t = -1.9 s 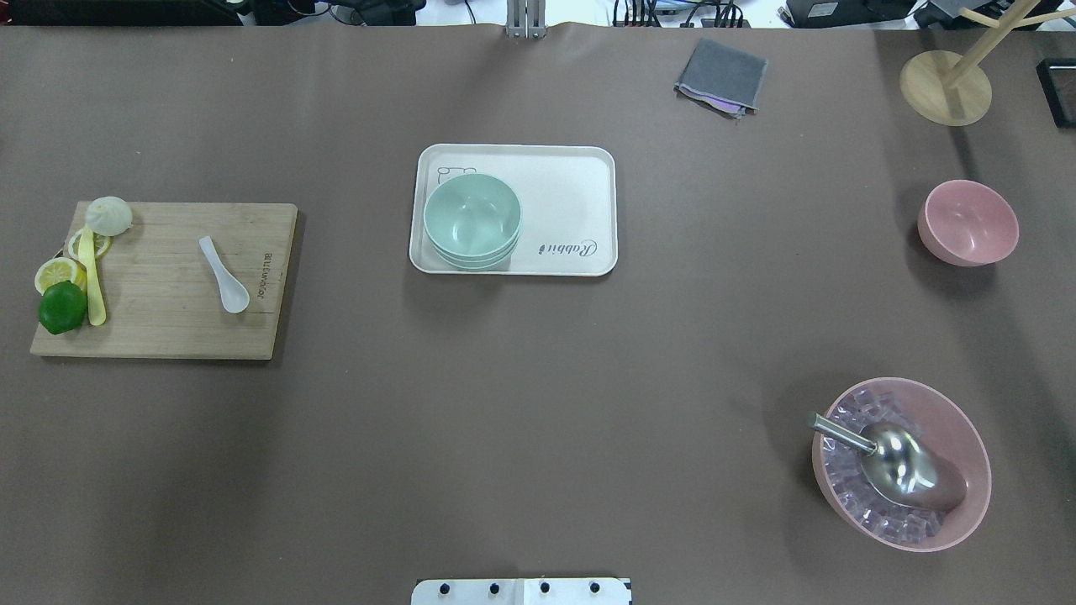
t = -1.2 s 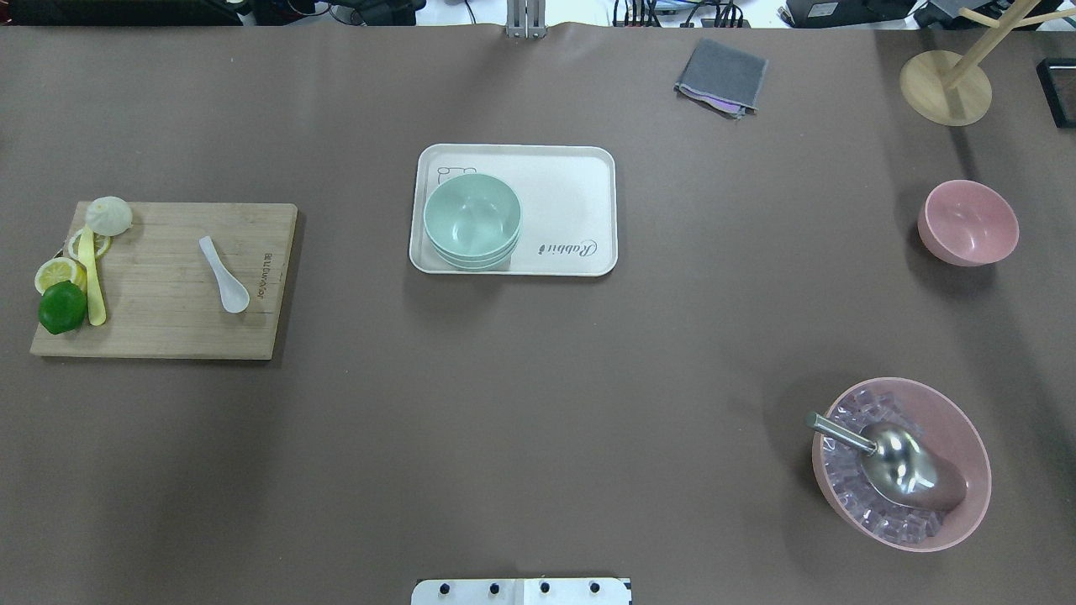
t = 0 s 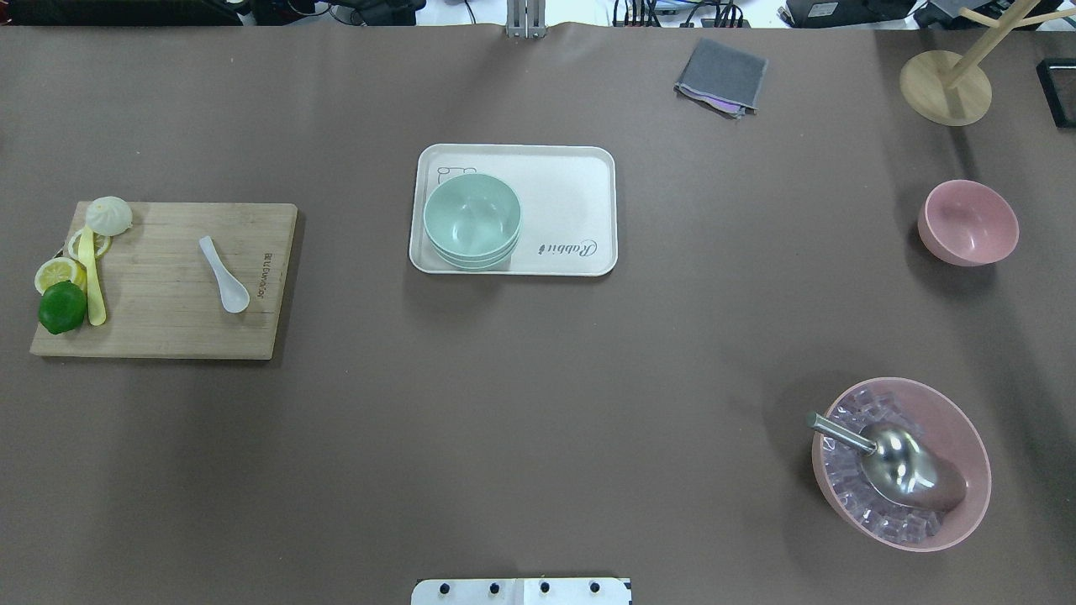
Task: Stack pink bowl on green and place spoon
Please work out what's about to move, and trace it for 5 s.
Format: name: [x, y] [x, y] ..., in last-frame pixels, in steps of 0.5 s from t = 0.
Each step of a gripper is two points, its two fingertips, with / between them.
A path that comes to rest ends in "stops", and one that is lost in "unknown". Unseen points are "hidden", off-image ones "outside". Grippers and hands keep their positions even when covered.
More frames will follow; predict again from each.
small pink bowl: [968, 223] [968, 223] [968, 224] [967, 226] [966, 228] [940, 201] [878, 145] [716, 133] [566, 152] [488, 175] [465, 182]
robot's right gripper: outside outside [1045, 180]/outside [1016, 215]/[1064, 208] [1027, 216]/[1039, 214] [1005, 183]/[1007, 182] [903, 101]/[905, 100] [764, 106]/[766, 106] [609, 130]/[612, 130] [533, 167]/[536, 168] [514, 169]/[517, 170]

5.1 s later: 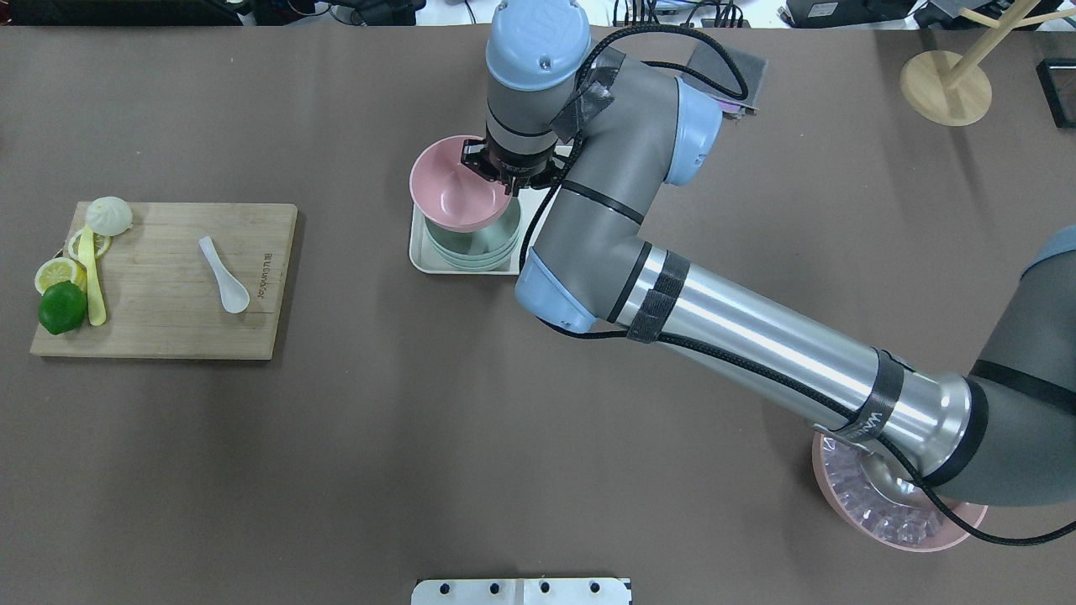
small pink bowl: [461, 183] [464, 193] [467, 203] stops
robot's left gripper: outside outside outside outside outside outside [36, 167]/[99, 165] [160, 236]/[219, 218] [177, 259]/[235, 242] [195, 264]/[239, 251] [217, 263]/[231, 259]
robot's right gripper: [514, 173]/[517, 173] [517, 189]/[520, 190] [522, 195]/[524, 195] [520, 197]/[522, 197] [501, 183]/[535, 187] [550, 140]/[615, 141] [714, 99]/[777, 90] [913, 88]/[973, 72] [1003, 100]/[1063, 83] [1010, 104]/[1071, 86] [1011, 104]/[1071, 86]

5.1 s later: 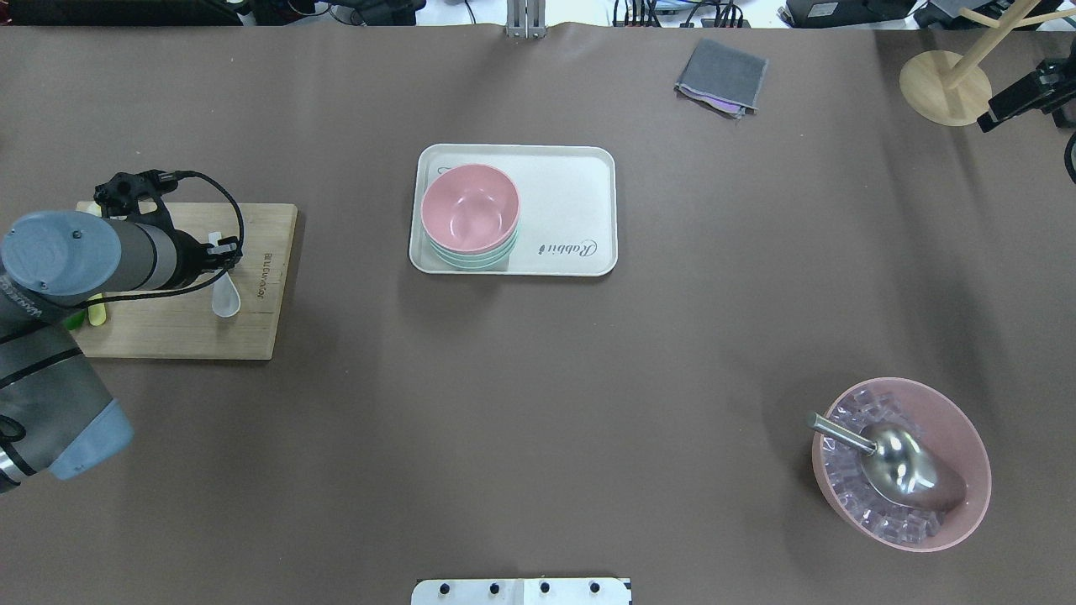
white ceramic spoon: [222, 281] [239, 271] [314, 229] [394, 179] [447, 167] [467, 189] [467, 199] stops
robot's left gripper: [217, 262]/[231, 259] [237, 252]/[242, 251] [312, 212]/[316, 211] [393, 156]/[398, 154] [435, 142]/[440, 139] [461, 176]/[465, 174] [465, 181]/[474, 176] [444, 185]/[487, 166] [359, 174]/[422, 164] [163, 152]/[228, 168] outside/[28, 197]
robot's right gripper: [1011, 104]/[1071, 86] [1017, 111]/outside [1065, 149]/outside outside outside outside outside outside outside stops

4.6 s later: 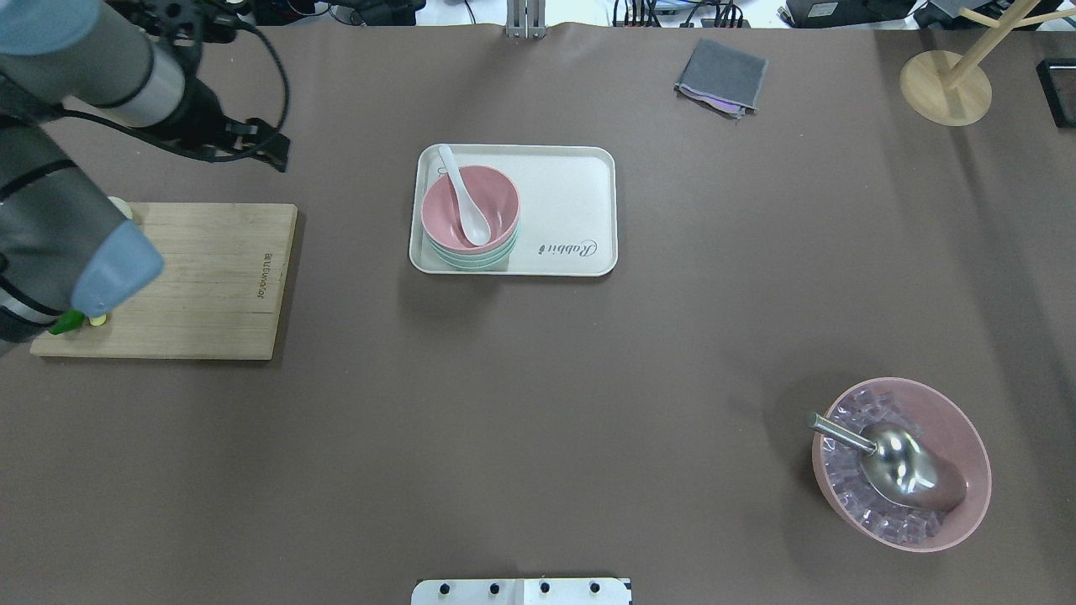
robot's left gripper: [137, 152]/[201, 172] outside/[2, 202] outside outside outside outside stops

